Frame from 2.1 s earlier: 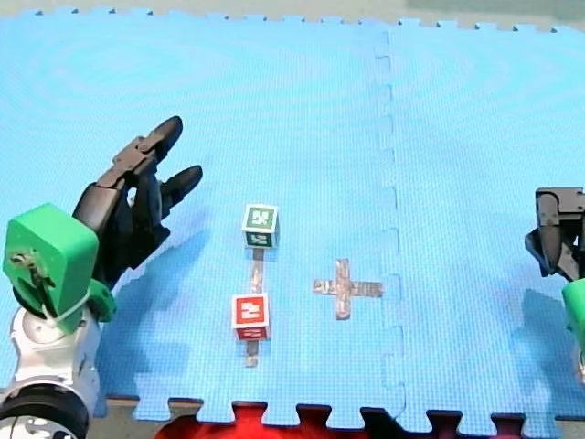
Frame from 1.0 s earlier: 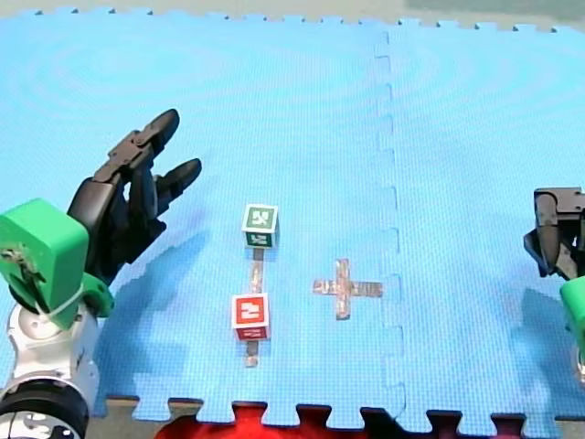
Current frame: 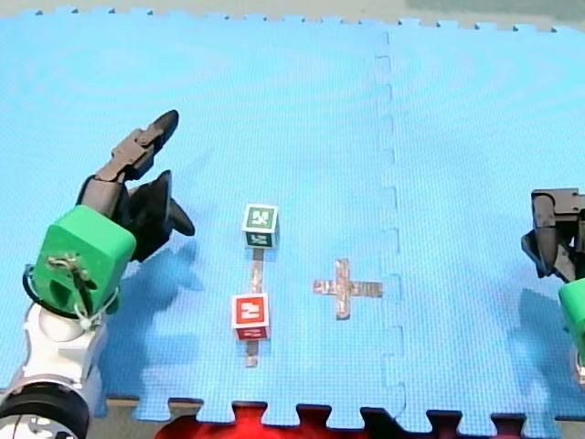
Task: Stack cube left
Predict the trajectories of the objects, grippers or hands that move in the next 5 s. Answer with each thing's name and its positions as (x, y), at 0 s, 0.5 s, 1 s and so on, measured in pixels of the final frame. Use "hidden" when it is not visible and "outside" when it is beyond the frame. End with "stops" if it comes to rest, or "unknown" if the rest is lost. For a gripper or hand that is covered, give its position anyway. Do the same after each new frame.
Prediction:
robot's left hand: (181, 203) (187, 232) (174, 245) (172, 251) (184, 308) (200, 322) (223, 320) (222, 319) (200, 323) (159, 342) (159, 359)

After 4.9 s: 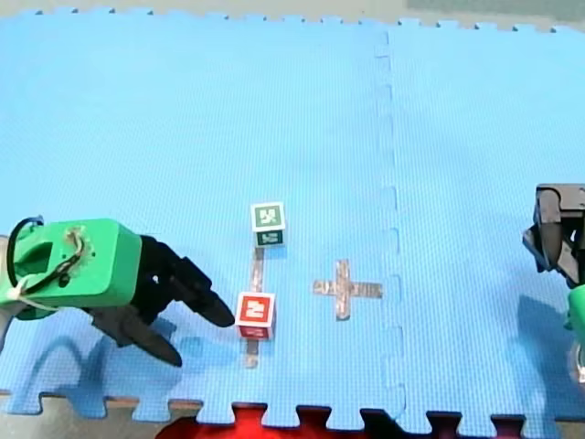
red cube: (256, 316) (256, 316) (257, 316) (257, 314) (257, 314) (259, 315) (264, 308) (266, 302) (265, 300) (265, 297) (268, 291)
robot's left hand: (153, 357) (205, 357) (226, 344) (219, 338) (197, 349) (215, 339) (226, 334) (240, 315) (238, 307) (241, 318) (227, 349)

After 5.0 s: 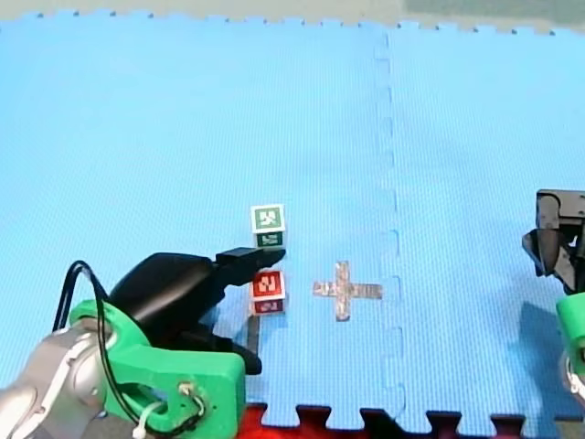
robot's left hand: (227, 349) (216, 336) (217, 316) (222, 312) (220, 317) (216, 343) (219, 349) (224, 340) (232, 327) (252, 326) (260, 331)
robot's right hand: (516, 222) (515, 224) (512, 224) (512, 222) (513, 222) (511, 225) (511, 228) (510, 229) stops

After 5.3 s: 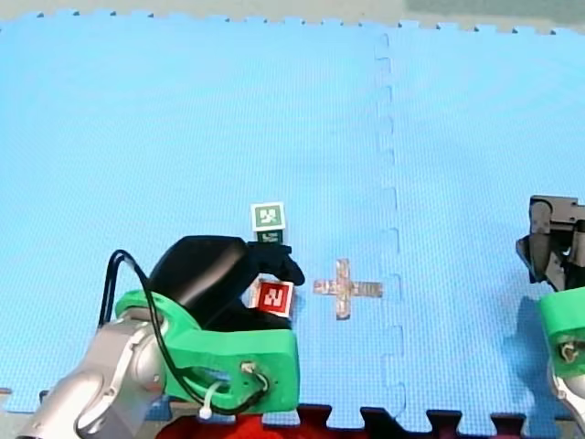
red cube: (273, 301) (273, 299) (291, 288) (316, 266) (324, 269) (334, 269) (339, 267) (344, 270) (341, 273) stops
robot's left hand: (259, 322) (257, 319) (268, 310) (295, 280) (302, 283) (311, 287) (317, 285) (321, 286) (318, 295) (317, 294) (328, 297)
robot's right hand: (509, 228) (512, 228) (509, 228) (506, 230) (497, 224) (491, 218) (495, 219) (491, 220) stops

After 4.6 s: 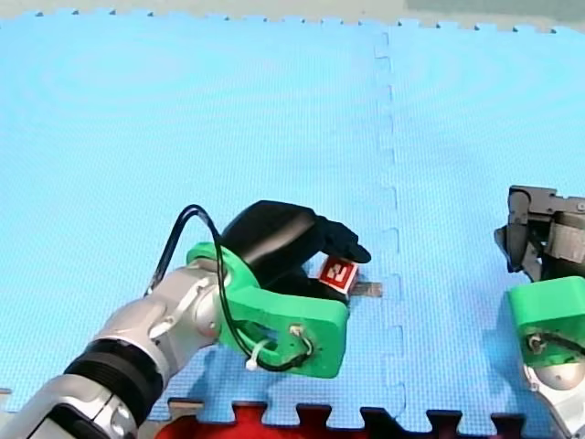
robot's left hand: (318, 294) (330, 297) (326, 308) (310, 304) (284, 249) (240, 211) (213, 217) (207, 240) (210, 242) (238, 234) (255, 224)
robot's right hand: (488, 217) (487, 217) (487, 218) (490, 220) (489, 221) (494, 223) (493, 225) (495, 229) (504, 232) stops

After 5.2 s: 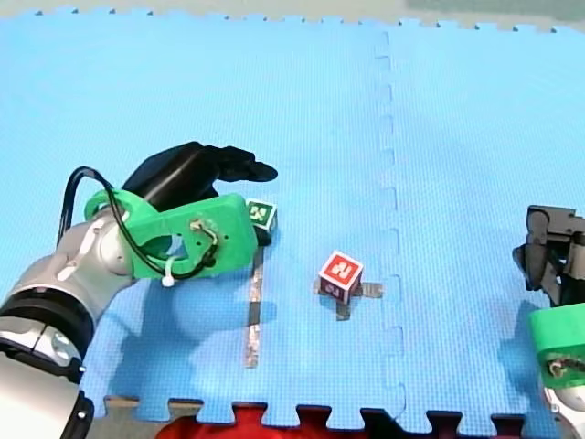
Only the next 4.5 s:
green cube: (259, 221) (260, 221) (261, 220) (261, 220) (261, 220) (261, 220) (261, 220) (261, 221) (259, 223) (248, 232)
robot's left hand: (252, 232) (248, 235) (253, 218) (251, 221) (238, 236) (235, 239) (247, 244) (241, 259) (234, 261) (226, 255)
robot's right hand: (506, 236) (508, 237) (511, 239) (515, 239) (513, 240) (512, 241) (513, 241) (515, 244) (520, 251) (519, 255)

